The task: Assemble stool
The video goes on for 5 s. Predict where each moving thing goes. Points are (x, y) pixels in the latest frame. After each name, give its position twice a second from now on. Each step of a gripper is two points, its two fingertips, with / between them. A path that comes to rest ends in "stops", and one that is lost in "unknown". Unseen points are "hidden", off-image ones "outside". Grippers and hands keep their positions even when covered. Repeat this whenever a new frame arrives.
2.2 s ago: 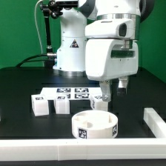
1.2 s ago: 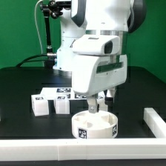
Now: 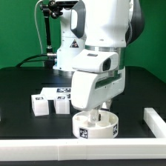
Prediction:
round white stool seat: (95, 126) (96, 126) (105, 127) (130, 132) (133, 132) stops
gripper: (96, 121)/(103, 117) (97, 121)/(103, 117) (106, 123)/(111, 119) (131, 127)/(135, 123) (132, 129)/(137, 124) (131, 115)/(140, 107) (113, 93)/(129, 89) (109, 92)/(125, 89) (95, 98)/(119, 96) (93, 99)/(120, 98) (89, 98)/(115, 97)

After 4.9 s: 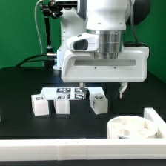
white stool leg with tags: (99, 103) (99, 103) (99, 103) (99, 103) (99, 103) (99, 103) (98, 103) (101, 95) (105, 87) (106, 90) (106, 90)
gripper: (89, 99)/(115, 98) (88, 96)/(114, 96) (88, 99)/(114, 99) (88, 99)/(112, 99) (88, 104)/(112, 102) (88, 109)/(112, 106) (94, 108)/(106, 107) (94, 98)/(107, 96) (96, 93)/(109, 92) (98, 89)/(113, 87) (99, 92)/(113, 91)

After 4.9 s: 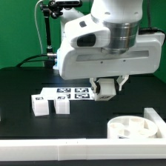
round white stool seat: (133, 132) (133, 132) (133, 132) (133, 132) (133, 132) (133, 132) (133, 132) (131, 131) (128, 131) (126, 131) (124, 131)
white stool leg with tags: (105, 90) (111, 93) (116, 96) (123, 99) (136, 101) (148, 103) (149, 109) (148, 112) (145, 114) (143, 114) (141, 113)
gripper: (98, 93)/(113, 91) (103, 87)/(119, 86) (103, 86)/(120, 85) (112, 91)/(130, 89) (135, 94)/(152, 92) (141, 98)/(158, 95) (141, 103)/(159, 100) (140, 105)/(158, 103) (135, 107)/(153, 104) (133, 105)/(150, 103) (132, 105)/(149, 103)

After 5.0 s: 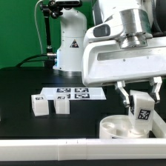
round white stool seat: (124, 131) (121, 131) (119, 132) stops
white stool leg with tags: (141, 113) (135, 114) (129, 115) stops
gripper: (132, 105)/(149, 103) (123, 106)/(141, 104) (117, 106)/(146, 103) (117, 96)/(153, 91) (118, 93)/(154, 88) (119, 94)/(154, 89) (123, 96)/(157, 89) (130, 94)/(161, 84) (131, 98)/(151, 88) (135, 99)/(142, 89) (139, 102)/(129, 94)

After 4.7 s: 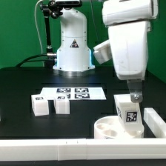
round white stool seat: (119, 132) (120, 132) (122, 132) (124, 132) (130, 132) (133, 130) (134, 129) (134, 129) (134, 129) (134, 129) (134, 132)
white stool leg with tags: (129, 116) (129, 117) (130, 117) (131, 117) (132, 117) (136, 117) (140, 116) (143, 116) (143, 115) (142, 115) (146, 116)
gripper: (137, 100)/(137, 92) (140, 103)/(127, 95) (135, 108)/(126, 101) (134, 107)/(127, 102) (132, 107)/(131, 102) (134, 106)/(143, 101) (138, 105)/(153, 102) (135, 105)/(154, 103) (134, 105)/(154, 103) (133, 104)/(150, 104) (141, 103)/(152, 106)

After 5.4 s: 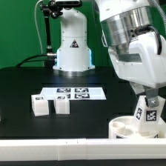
gripper: (144, 103)/(151, 106) (146, 99)/(165, 103) (143, 100)/outside (137, 104)/outside (137, 106)/outside (140, 106)/(165, 98) (147, 109)/(156, 101) (149, 112)/(146, 104) (148, 110)/(146, 106) (146, 110)/(147, 106) (139, 110)/(150, 106)

